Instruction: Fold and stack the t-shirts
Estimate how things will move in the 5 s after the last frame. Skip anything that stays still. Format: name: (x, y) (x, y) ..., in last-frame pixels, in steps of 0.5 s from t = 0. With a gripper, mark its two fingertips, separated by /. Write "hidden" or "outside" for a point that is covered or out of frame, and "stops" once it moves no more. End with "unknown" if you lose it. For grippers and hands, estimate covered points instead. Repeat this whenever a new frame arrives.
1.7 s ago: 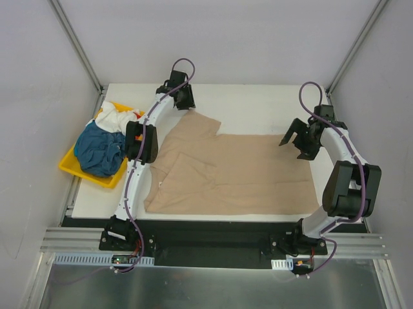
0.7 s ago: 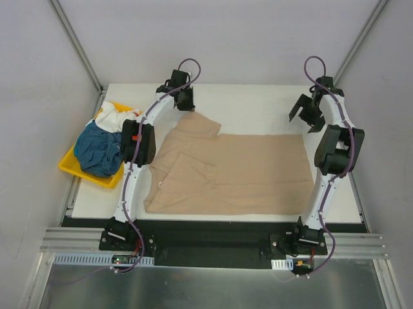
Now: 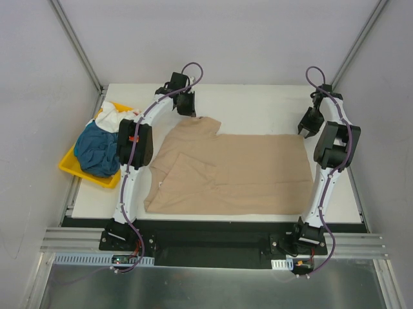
tan t-shirt: (227, 172) (227, 172) (228, 173) (230, 176) (231, 178) (232, 182) (231, 185) (231, 185) (231, 185) (233, 184) (237, 177)
robot's left gripper: (195, 115)/(196, 115) (195, 114)/(195, 114) (195, 121)/(195, 121) (189, 136)/(190, 136) (179, 150)/(179, 150) (175, 162)/(175, 162) (172, 172)/(173, 172) (170, 179)/(171, 179) (160, 188)/(180, 182) (172, 182)/(192, 177) (193, 148)/(211, 142)
robot's right gripper: (300, 134)/(306, 137) (303, 137)/(303, 137) (297, 134)/(297, 134) (300, 143)/(300, 143) (306, 142)/(306, 142) (309, 146)/(309, 146) (313, 156)/(313, 156) (314, 165)/(314, 165) (305, 168)/(327, 177) (279, 157)/(297, 168) (271, 170)/(287, 181)

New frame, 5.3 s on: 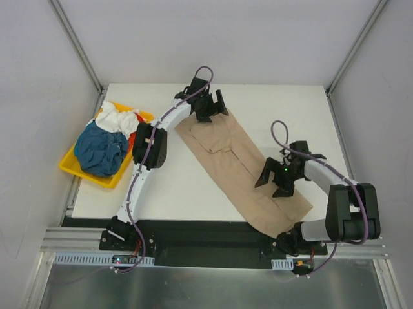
tan t-shirt: (241, 170) (234, 170) (232, 170) (232, 170) (230, 168) (219, 155) (214, 150) (214, 150) (214, 150) (212, 152) (208, 155)
robot's left gripper: (212, 121)/(228, 114) (222, 111)/(235, 100) (226, 112)/(240, 103) (194, 94)/(214, 91) (169, 148)/(189, 145) (168, 152)/(188, 149) (180, 172)/(200, 169) (193, 209)/(207, 206) (204, 211)/(208, 210) (202, 213)/(202, 212) (189, 217)/(189, 217)
robot's right gripper: (255, 186)/(272, 196) (229, 200)/(246, 198) (240, 165)/(259, 165) (231, 149)/(250, 150) (216, 159)/(235, 159) (202, 136)/(220, 140) (203, 124)/(221, 127) (259, 147)/(279, 154) (259, 162)/(279, 169) (254, 178)/(272, 184) (240, 205)/(253, 208)

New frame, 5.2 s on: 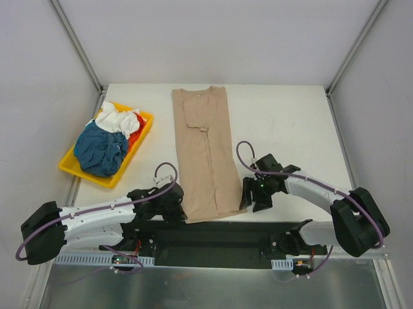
tan t-shirt: (206, 156) (205, 157) (204, 159) (203, 148) (203, 140) (204, 136) stops
robot's left gripper: (186, 217)/(186, 217) (182, 218)/(182, 217) (179, 220)/(180, 220) (178, 182)/(178, 181) (178, 154)/(179, 153) (180, 138)/(181, 138) (182, 133)/(182, 133) (175, 135)/(193, 128) (166, 154)/(185, 145) (164, 178)/(180, 169) (170, 176)/(179, 171)
robot's right gripper: (240, 209)/(252, 211) (239, 215)/(239, 215) (237, 222)/(237, 222) (228, 185)/(228, 185) (225, 158)/(225, 158) (227, 145)/(227, 145) (227, 137)/(227, 137) (221, 132)/(237, 137) (226, 153)/(244, 155) (230, 168)/(247, 172) (227, 168)/(237, 172)

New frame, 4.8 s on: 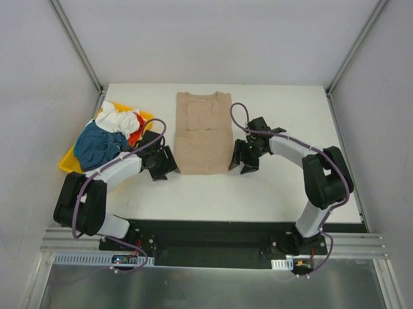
tan t-shirt: (204, 135) (204, 135) (205, 135) (203, 142) (206, 158) (207, 165) (207, 165) (209, 159) (212, 155) stops
robot's left gripper: (167, 177)/(179, 171) (173, 174)/(179, 171) (177, 171)/(177, 171) (175, 178)/(175, 178) (171, 178)/(172, 178) (168, 169)/(169, 168) (175, 150)/(176, 150) (185, 131)/(185, 130) (194, 126)/(195, 126) (188, 128)/(205, 121) (200, 123)/(217, 116)
robot's right gripper: (230, 169)/(241, 172) (226, 168)/(233, 171) (229, 171)/(229, 171) (228, 177)/(228, 178) (230, 191)/(230, 191) (232, 191)/(232, 191) (235, 175)/(235, 175) (240, 154)/(240, 155) (245, 144)/(246, 146) (247, 136)/(258, 151) (221, 135)/(233, 144)

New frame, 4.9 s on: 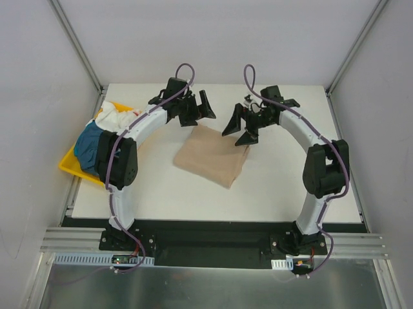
tan t-shirt: (212, 155) (214, 156) (220, 166) (221, 169) (221, 169) (221, 169) (219, 170) (219, 165) (227, 149) (251, 128) (277, 116)
robot's left gripper: (198, 123)/(215, 116) (200, 132)/(216, 124) (194, 147)/(210, 138) (178, 152)/(197, 145) (154, 152)/(175, 144) (148, 166)/(169, 158) (147, 162)/(169, 154) (146, 159)/(168, 151) (146, 156)/(168, 148) (144, 154)/(166, 145) (145, 150)/(167, 141)
robot's right gripper: (223, 135)/(236, 144) (229, 137)/(240, 150) (231, 139)/(243, 151) (251, 141)/(273, 142) (262, 148)/(284, 151) (245, 168)/(258, 170) (243, 175)/(248, 176) (243, 174)/(244, 174) (250, 157)/(252, 157) (273, 129)/(275, 130) (301, 120)/(303, 120)

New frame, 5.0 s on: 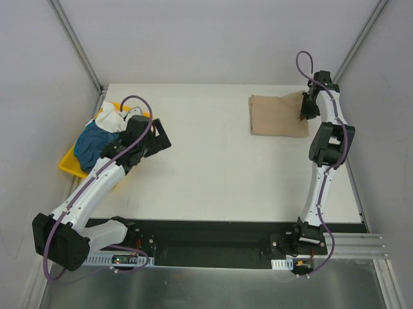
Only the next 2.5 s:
tan t-shirt: (279, 115) (288, 112) (296, 113) stops
robot's left gripper: (145, 150)/(167, 141) (147, 149)/(169, 139) (149, 147)/(170, 137) (148, 149)/(170, 138) (146, 159)/(167, 149) (145, 162)/(167, 153)
robot's right gripper: (303, 119)/(305, 119) (314, 110)/(317, 110) (321, 115)/(324, 116) (314, 112)/(334, 117) (299, 117)/(320, 123) (273, 156)/(293, 160)

